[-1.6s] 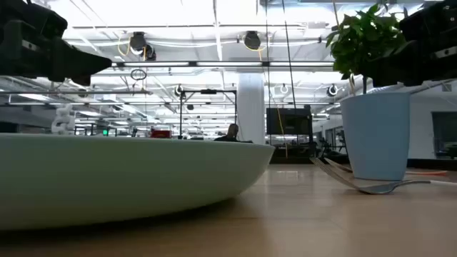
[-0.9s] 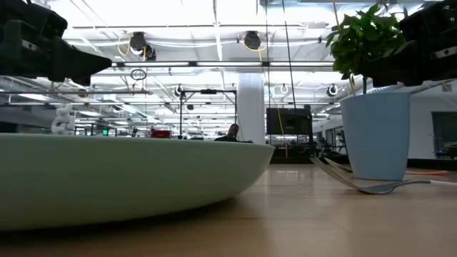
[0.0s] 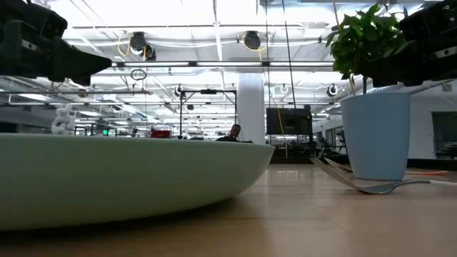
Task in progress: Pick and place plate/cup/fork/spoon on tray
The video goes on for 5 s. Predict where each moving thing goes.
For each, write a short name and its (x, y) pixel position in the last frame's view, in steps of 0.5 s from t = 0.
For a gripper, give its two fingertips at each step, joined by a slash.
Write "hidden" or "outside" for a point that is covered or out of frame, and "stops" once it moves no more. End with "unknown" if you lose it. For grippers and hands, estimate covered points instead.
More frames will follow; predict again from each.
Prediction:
robot's left gripper: (110, 65)/(109, 65) (111, 57)/(110, 57) (112, 55)/(112, 55) (100, 3)/(99, 1) outside outside (170, 21)/(169, 20) (173, 19)/(173, 18) (174, 21)/(174, 20) (178, 27)/(178, 27) (179, 26)/(179, 25)
robot's right gripper: (358, 78)/(358, 78) (358, 78)/(358, 78) (358, 78)/(358, 78) (358, 78)/(358, 78) (358, 78)/(358, 78) (357, 67)/(357, 67) (357, 5)/(357, 5) (335, 16)/(335, 16) (363, 50)/(363, 51) (383, 71)/(378, 73) (400, 90)/(381, 95)

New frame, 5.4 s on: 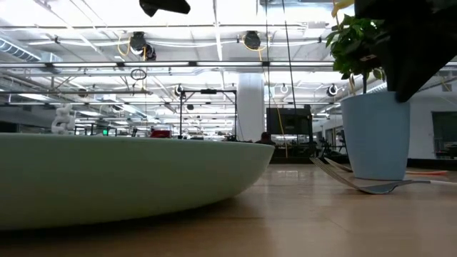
light blue cup: (376, 136) (349, 116) (312, 86) (294, 75) (297, 88) (310, 94) (318, 95) (300, 97) (283, 99) (298, 92) (297, 83)
metal fork with white and orange handle: (387, 183) (387, 183) (387, 183) (387, 183) (387, 183) (387, 183) (385, 182) (374, 181) (363, 180) stops
robot's left gripper: (190, 11)/(189, 10) outside outside outside (285, 15)/(279, 7) (277, 29)/(267, 29) (257, 50)/(248, 57) (279, 46)/(270, 56) (284, 52)/(275, 63) (285, 79)/(279, 85) (288, 68)/(288, 69)
robot's right gripper: (393, 99)/(391, 99) (371, 78)/(370, 78) (337, 48)/(337, 48) (322, 38)/(322, 38) (328, 55)/(328, 55) (354, 53)/(354, 53) (343, 75)/(343, 75) (320, 80)/(320, 80) (315, 77)/(315, 77) (325, 73)/(325, 73) (311, 38)/(297, 29)

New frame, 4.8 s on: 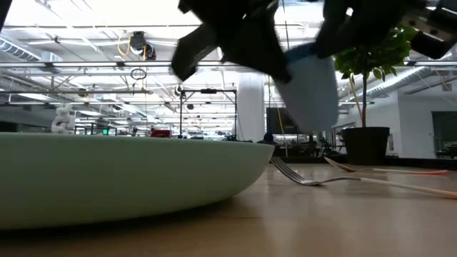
light blue cup: (308, 88) (281, 77) (238, 63) (183, 56) (153, 73) (133, 101) (114, 128) (111, 136) (111, 140) stops
robot's left gripper: (287, 75)/(286, 76) (280, 57)/(280, 58) (232, 37)/(232, 37) (176, 41)/(176, 41) (154, 56)/(154, 56) (128, 89)/(128, 89) (124, 115)/(125, 115) (122, 136)/(123, 136) (122, 135)/(125, 136) (119, 121)/(126, 123) (127, 73)/(133, 72)
robot's right gripper: (312, 51)/(307, 48) (301, 13)/outside outside outside (333, 3)/(326, 5) (333, 3)/(326, 6) (333, 4)/(326, 6) (333, 4)/(326, 7) (333, 4)/(326, 7) (333, 4)/(326, 7) outside

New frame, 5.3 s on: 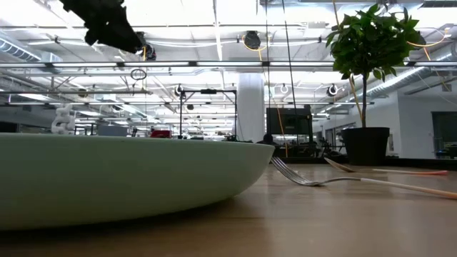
pale green plate: (121, 178) (121, 178) (121, 178) (121, 156) (121, 118) (125, 82) (143, 55) (149, 65) (148, 96) (145, 130) (145, 142)
robot's left gripper: (138, 52)/(143, 48) (170, 31)/(172, 28) (176, 28)/(179, 26) (177, 28)/(179, 26) (177, 28)/(179, 26) (176, 28)/(179, 26) (165, 16)/(167, 12) (140, 0)/outside outside stops
robot's right gripper: outside (256, 57)/(233, 59) (266, 138)/(237, 132) (265, 171)/(249, 166) (248, 143)/(247, 143) (207, 71)/(206, 71) (174, 33)/(174, 33) (145, 39)/(145, 39) (119, 79)/(119, 79) (130, 124)/(130, 124) (132, 127)/(132, 127)

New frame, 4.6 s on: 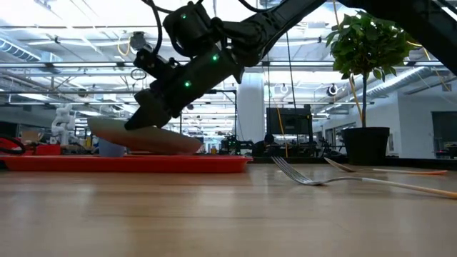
pale green plate: (145, 136) (145, 143) (144, 150) (144, 154) stops
robot's left gripper: outside outside outside outside outside outside (164, 8)/(168, 1) (184, 19)/(190, 10) outside outside outside
robot's right gripper: (130, 124)/(130, 124) (132, 127)/(132, 127) (130, 136)/(131, 136) (130, 117)/(136, 116) (184, 110)/(185, 111) (194, 100)/(192, 101) (191, 15)/(192, 25) outside/(236, 1) outside outside outside

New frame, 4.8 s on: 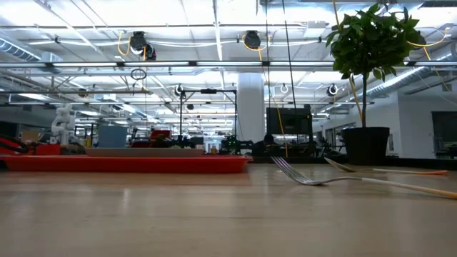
metal fork with white and orange handle: (363, 180) (363, 180) (363, 180) (363, 180) (362, 179) (353, 179) (354, 168) (355, 163) (355, 172) (357, 176) (356, 154)
robot's right gripper: outside outside (436, 51)/(410, 67) (407, 129)/(390, 133) (391, 187)/(378, 182) (380, 192)/(378, 190) (378, 173)/(378, 173) (377, 166)/(377, 166) (379, 164)/(379, 164) (399, 175)/(392, 174) (413, 191)/(402, 188)

